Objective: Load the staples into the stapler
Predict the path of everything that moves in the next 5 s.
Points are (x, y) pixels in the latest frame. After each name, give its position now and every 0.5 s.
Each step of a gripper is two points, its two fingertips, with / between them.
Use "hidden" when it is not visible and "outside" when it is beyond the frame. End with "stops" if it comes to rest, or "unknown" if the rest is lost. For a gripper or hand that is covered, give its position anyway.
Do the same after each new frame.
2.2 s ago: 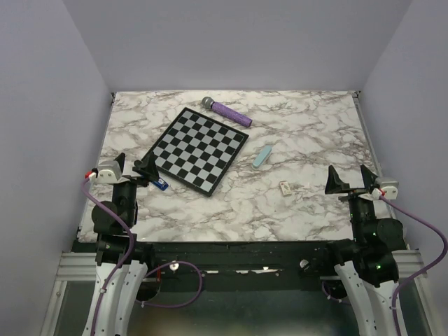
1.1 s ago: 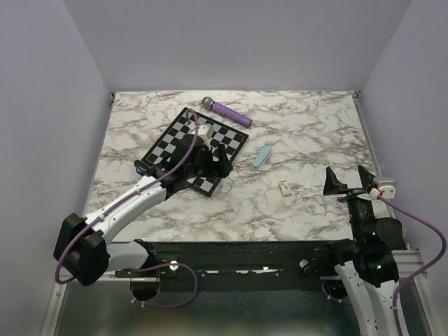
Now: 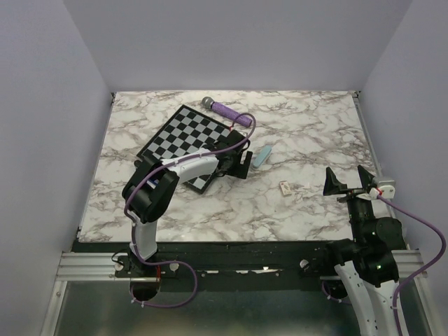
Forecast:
black and grey chessboard: (192, 148) (179, 140) (168, 132) stops
robot's left gripper: (222, 169)/(242, 175) (200, 152)/(221, 154) (190, 141)/(211, 140) (169, 120)/(195, 120) (165, 137)/(190, 141) (164, 135)/(190, 139) (165, 135)/(190, 140) (165, 135)/(190, 139) (169, 134)/(194, 140) (171, 138)/(195, 141) (177, 169)/(199, 167)
robot's right gripper: (329, 166)/(358, 164) (329, 167)/(357, 165) (336, 168)/(365, 166) (308, 164)/(332, 164) (288, 177)/(308, 179) (277, 185)/(294, 184) (273, 191)/(283, 189) (245, 203)/(249, 198) (235, 216)/(241, 202) (241, 215)/(250, 199) (244, 214)/(253, 199)

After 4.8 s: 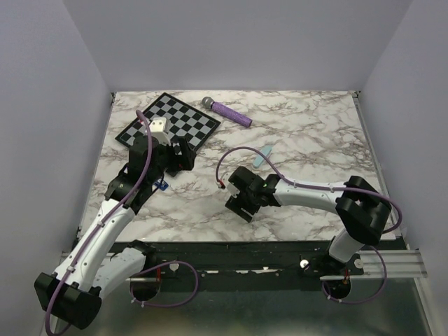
robot's left gripper: (171, 152)/(195, 152) (186, 183)/(206, 179) (208, 198)/(225, 193) (212, 202)/(229, 197) (213, 203)/(229, 198) (219, 198)/(233, 194) (228, 196)/(236, 194) (232, 198)/(238, 197) (232, 200)/(236, 200) stops
robot's right gripper: (243, 216)/(252, 201) (246, 204)/(257, 190) (245, 188)/(256, 182) (239, 198)/(245, 195) (239, 199)/(239, 199) (243, 199)/(243, 199) (249, 196)/(249, 196) stops

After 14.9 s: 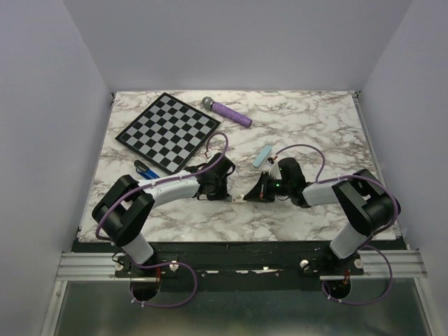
cream staple box sleeve: (240, 199) (242, 199) (244, 200) (244, 200) (244, 200) (245, 200) (247, 200) (256, 195) (260, 193) stops
robot's left gripper: (226, 198)/(226, 198) (222, 197)/(222, 197) (220, 195)/(228, 194) (223, 197)/(229, 197) (227, 198)/(228, 198) (227, 197)/(227, 197) (224, 197)/(224, 197) (222, 197)/(222, 197) (213, 193)/(229, 192) (215, 162)/(238, 164) (248, 134)/(268, 141)
robot's right gripper: (245, 198)/(245, 198) (248, 199)/(248, 199) (249, 199)/(249, 199) (249, 199)/(249, 199) (249, 199)/(249, 199) (249, 199)/(249, 199) (252, 199)/(252, 199) (260, 196)/(260, 196) (268, 192)/(275, 195) (281, 175)/(300, 177) (294, 171)/(314, 171)

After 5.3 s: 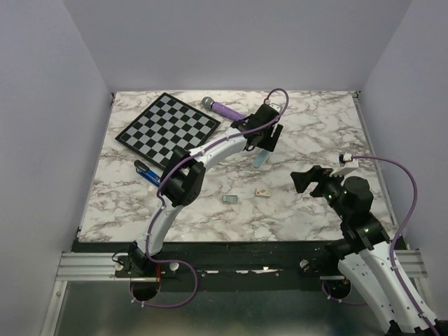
light blue stapler: (262, 156) (262, 156) (258, 154) (255, 152) (245, 149) (242, 151) (243, 153) (243, 156) (246, 159) (249, 162) (248, 166)
robot's left gripper: (254, 139)/(270, 146) (258, 148)/(271, 155) (263, 149)/(268, 152) (260, 141)/(264, 144) (248, 138)/(252, 143) (244, 149)/(248, 155) (245, 152)/(249, 158) (246, 153)/(250, 159) (247, 155)/(250, 162) (240, 155)/(243, 162) (223, 170)/(227, 175)
robot's right gripper: (293, 172)/(313, 173) (292, 174)/(312, 175) (291, 176)/(311, 177) (286, 175)/(305, 173) (277, 157)/(293, 155) (257, 157)/(267, 156) (252, 154)/(256, 153) (252, 154)/(254, 154) (250, 155)/(250, 155) (267, 154)/(267, 154) (271, 160)/(271, 160)

